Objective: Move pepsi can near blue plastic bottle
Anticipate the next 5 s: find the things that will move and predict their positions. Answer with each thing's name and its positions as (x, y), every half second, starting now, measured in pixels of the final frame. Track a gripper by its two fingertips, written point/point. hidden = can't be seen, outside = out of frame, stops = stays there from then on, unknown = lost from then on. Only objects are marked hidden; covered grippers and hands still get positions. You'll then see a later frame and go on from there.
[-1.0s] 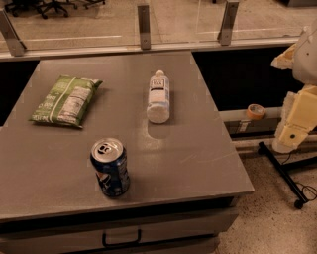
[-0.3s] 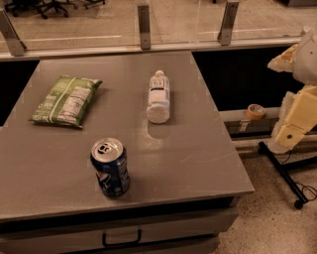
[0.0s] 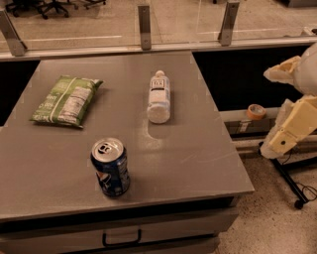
blue pepsi can: (110, 168) (110, 168) (110, 168) (110, 168) (110, 168) (110, 168) (110, 168) (110, 168) (110, 168) (121, 148) (149, 121)
robot gripper with yellow fingers: (265, 74)/(265, 153) (234, 93)/(234, 177) (197, 111)/(200, 213) (182, 122)/(182, 218) (167, 133)/(164, 223) (154, 139)/(146, 223) (143, 135)/(128, 215) (129, 139)/(111, 205) (108, 156)/(96, 192) (120, 137)/(110, 168) (148, 113)/(141, 138)

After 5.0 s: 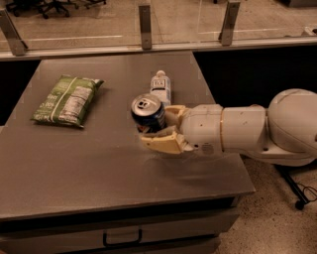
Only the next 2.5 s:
blue pepsi can: (149, 121) (160, 120) (161, 124) (164, 126) stops
robot gripper with yellow fingers: (148, 113)/(141, 138) (158, 112)/(150, 134) (160, 115)/(150, 137) (173, 113)/(153, 150) (209, 98)/(170, 154) (237, 87)/(185, 153)

